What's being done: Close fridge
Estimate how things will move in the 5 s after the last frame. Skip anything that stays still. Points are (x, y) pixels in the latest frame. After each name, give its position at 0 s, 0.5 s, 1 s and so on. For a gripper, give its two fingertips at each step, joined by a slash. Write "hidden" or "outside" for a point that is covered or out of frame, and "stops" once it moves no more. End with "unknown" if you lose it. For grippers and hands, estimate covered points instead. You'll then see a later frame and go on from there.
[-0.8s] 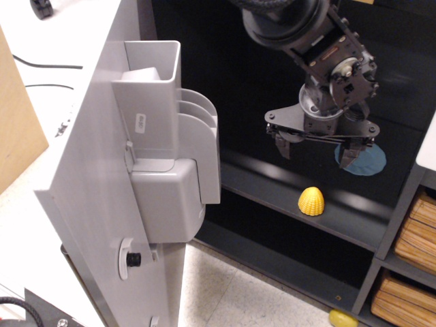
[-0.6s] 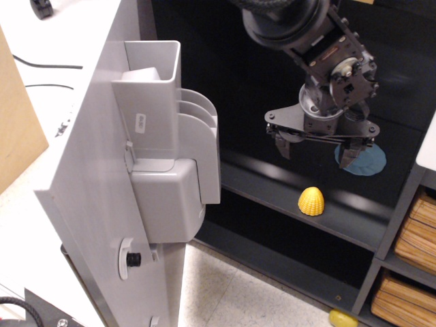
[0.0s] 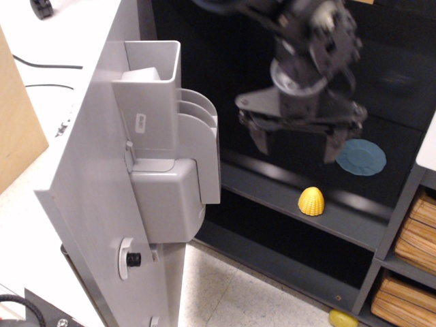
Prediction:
gray toy fridge door: (129, 178) (129, 178) (129, 178) (129, 178) (135, 179) (169, 181) (209, 176) (246, 170) (268, 166) (269, 165) (280, 144)
black robot gripper: (266, 155)/(328, 163) (206, 114)/(277, 117) (142, 86)/(219, 91) (79, 76)/(159, 81) (72, 109)/(157, 115) (127, 125)/(207, 118) (169, 111)/(246, 97) (199, 95)/(277, 77) (202, 106)/(276, 91) (218, 156)/(278, 158) (266, 140)/(323, 140)

